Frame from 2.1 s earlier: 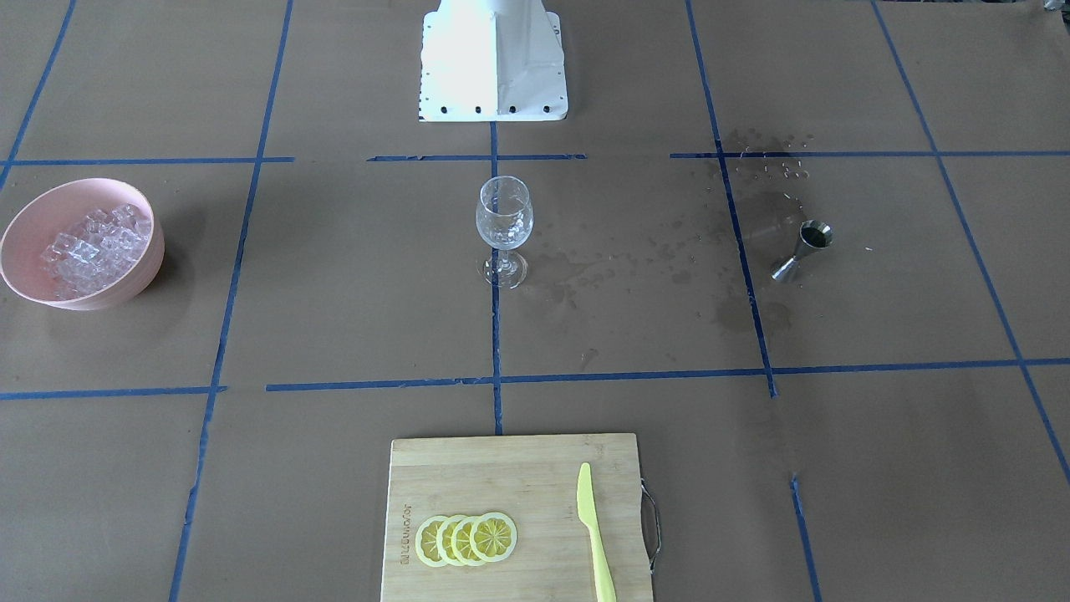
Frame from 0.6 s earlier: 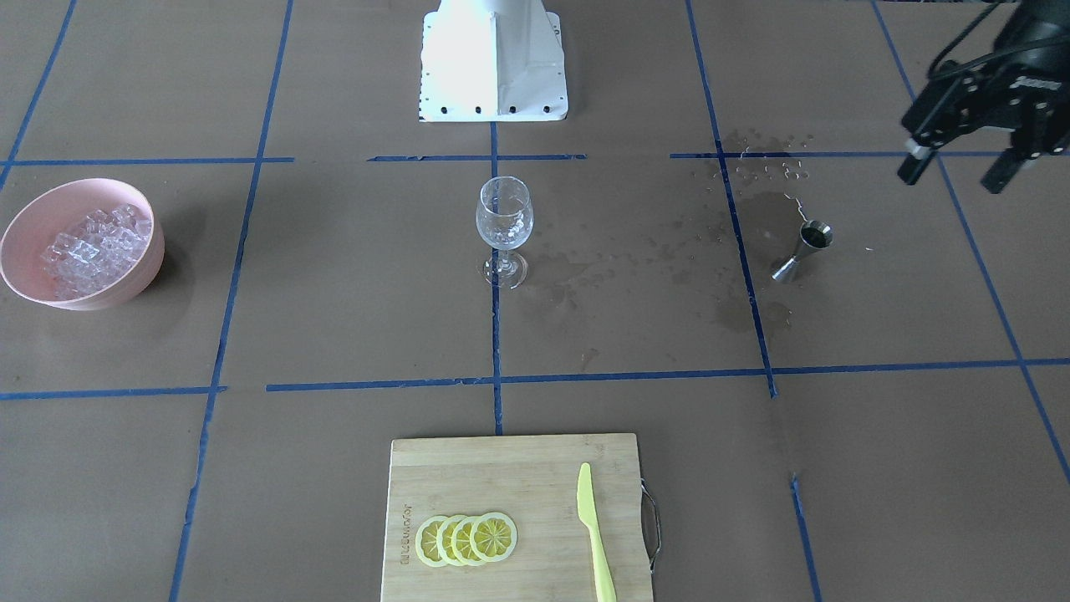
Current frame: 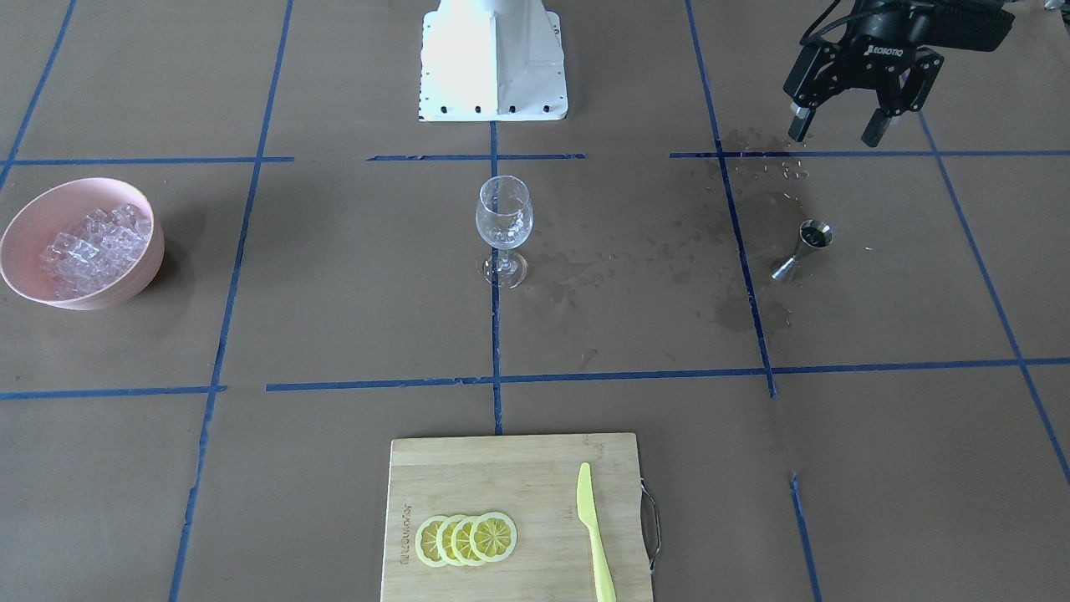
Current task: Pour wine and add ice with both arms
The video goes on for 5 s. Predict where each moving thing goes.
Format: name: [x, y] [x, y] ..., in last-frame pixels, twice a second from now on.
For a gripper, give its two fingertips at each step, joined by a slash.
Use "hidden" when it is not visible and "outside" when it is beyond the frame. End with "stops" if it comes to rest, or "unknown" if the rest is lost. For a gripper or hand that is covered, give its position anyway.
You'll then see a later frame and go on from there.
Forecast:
robot's left gripper: [867, 147]/[799, 142] [912, 125]/[848, 119] [858, 154]/[801, 157] [840, 183]/[785, 187] [833, 218]/[781, 221] [814, 235]/[763, 238] [819, 243]/[769, 247] [833, 249]/[781, 255] [828, 255]/[782, 260] [819, 262]/[790, 266] [811, 265]/[800, 266]

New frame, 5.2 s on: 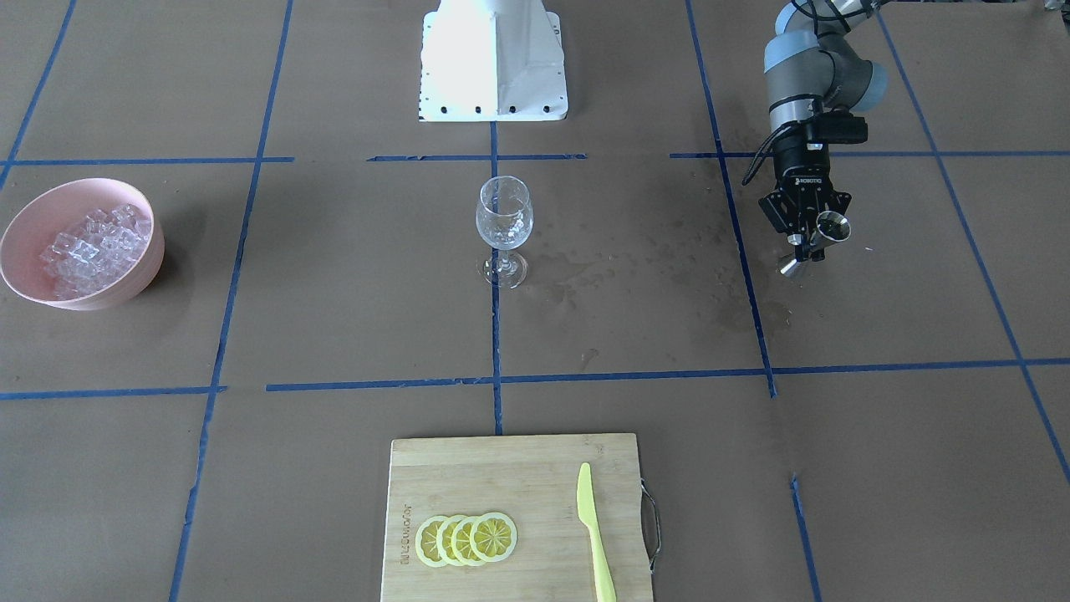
steel jigger: [814, 242] [824, 242] [827, 242] [754, 236] [680, 230] [619, 219] [576, 206] [566, 193] [558, 184] stops
robot's left gripper: [817, 261]/[804, 262] [848, 256]/[834, 255] [832, 265]/[817, 264] [759, 268]/[742, 266] [678, 258]/[661, 255] [619, 245]/[602, 242] [583, 227]/[568, 225] [574, 207]/[560, 207] [569, 204]/[557, 206] stops

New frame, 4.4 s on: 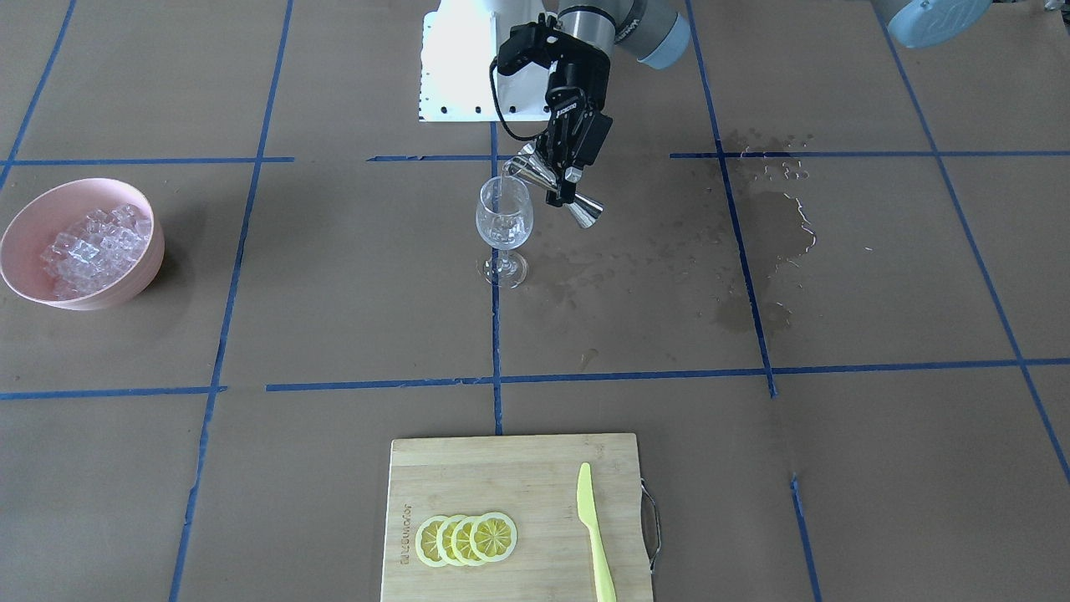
steel jigger: [555, 184] [556, 183] [556, 183] [557, 182] [559, 182] [561, 182] [572, 178] [584, 175] [604, 175] [646, 185] [688, 195]
robot's left gripper: [565, 202]/[556, 205] [563, 201]/[557, 205] [563, 198]/[560, 203] [566, 195]/[565, 201] [565, 190]/[565, 196] [568, 196]/[564, 202] [570, 196]/[562, 201] [581, 194]/[568, 197] [613, 195]/[598, 195] [641, 205]/[625, 203] [692, 217]/[676, 215]

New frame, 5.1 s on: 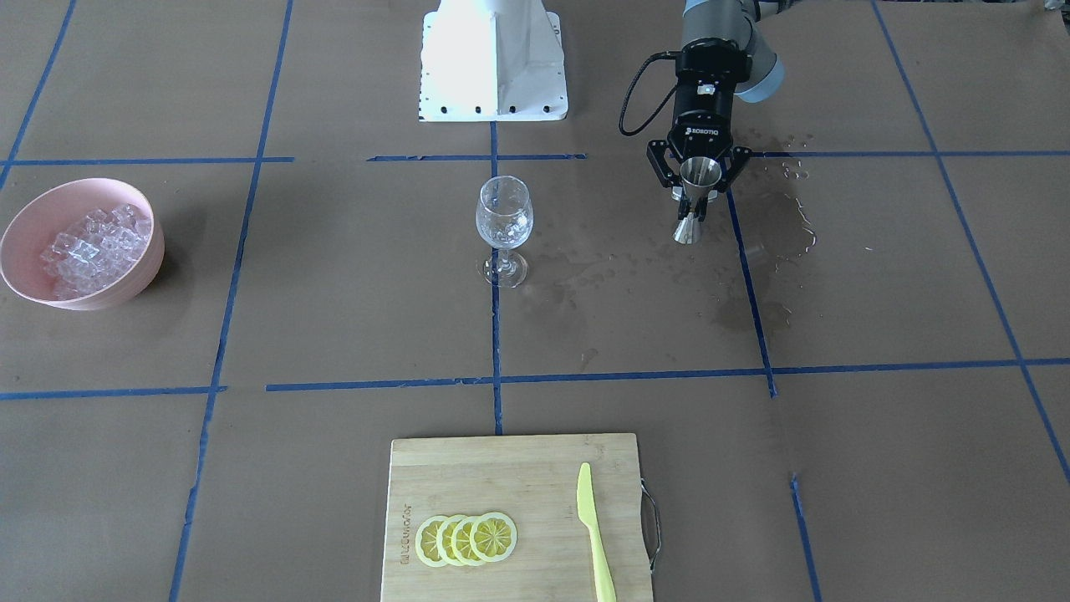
steel jigger: [695, 197] [713, 211] [730, 224] [742, 224] [749, 225] [753, 226] [756, 228] [755, 228] [754, 229] [755, 230] [759, 237]
robot's left gripper: [699, 219]/[684, 218] [724, 233]/[710, 232] [733, 244]/[719, 244] [745, 243]/[730, 242] [759, 247]/[745, 246] stops
robot's right gripper: outside outside outside [43, 254]/outside [101, 259]/[39, 252] [106, 263]/[47, 254] [118, 254]/[60, 245] [115, 254]/[62, 244] [109, 255]/[72, 249] [100, 255]/[85, 253] [102, 247]/[87, 245]

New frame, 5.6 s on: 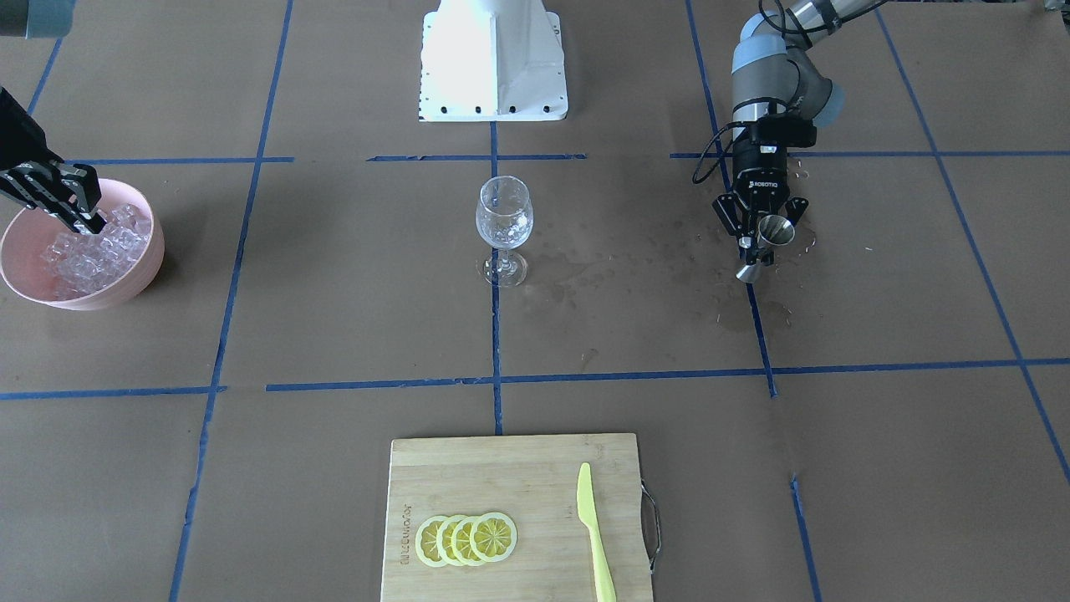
steel jigger: [764, 246] [774, 246] [784, 246] stops
clear ice cube: [89, 224] [91, 225] [93, 225] [94, 226] [94, 226] [94, 226] [94, 226] [94, 226] [95, 226] [101, 225] [112, 223]
robot's left gripper: [767, 265]/[754, 264] [789, 266]/[776, 266] [791, 266]/[778, 266] [790, 266]/[778, 266] [791, 267]/[777, 267] [793, 268]/[772, 267] [808, 264]/[762, 264] [811, 262]/[755, 261] [804, 261]/[749, 259] [817, 244]/[761, 239] [812, 213]/[757, 201]

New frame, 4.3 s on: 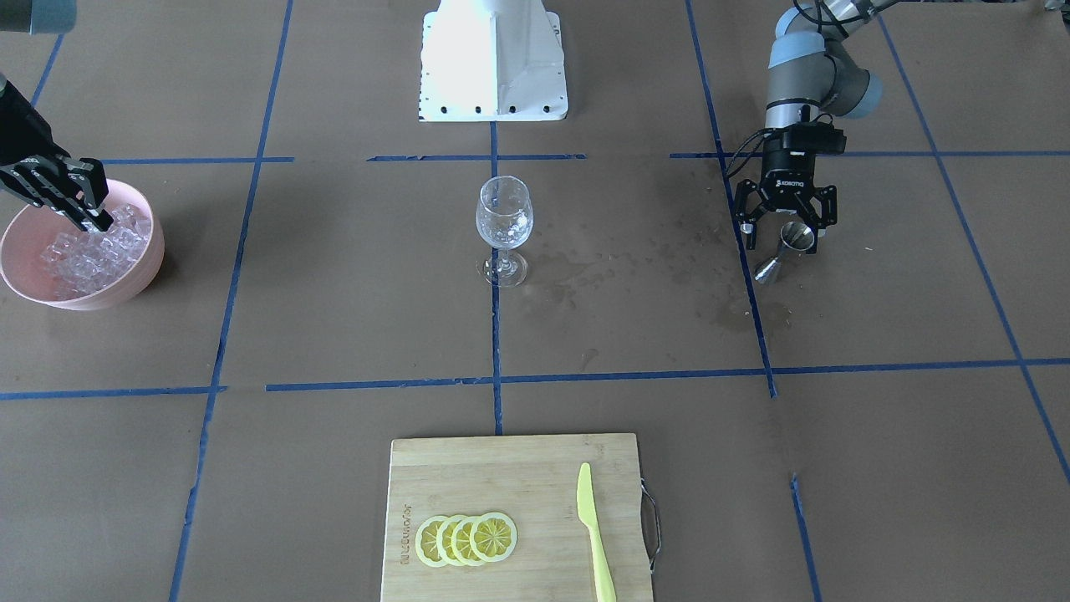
clear ice cube: [95, 226] [107, 224] [118, 222] [147, 220] [229, 218] [310, 208] [391, 193] [457, 184] [490, 190] [498, 212] [503, 226]
robot's left gripper: [808, 254]/[753, 251] [819, 230]/[764, 222] [794, 198]/[742, 184] [784, 177]/[730, 161] [850, 196]/[785, 179] [984, 254]/[901, 237] [1030, 278]/[945, 262] [1033, 287]/[950, 271] stops
robot's right gripper: [108, 226]/[93, 226] [109, 226]/[93, 226] [112, 224]/[97, 224] [152, 225]/[137, 226] [234, 226]/[219, 227] [341, 210]/[326, 212] [419, 195]/[403, 196] [470, 181]/[455, 182] [502, 186]/[487, 187] [509, 183]/[492, 185] [524, 173]/[463, 179]

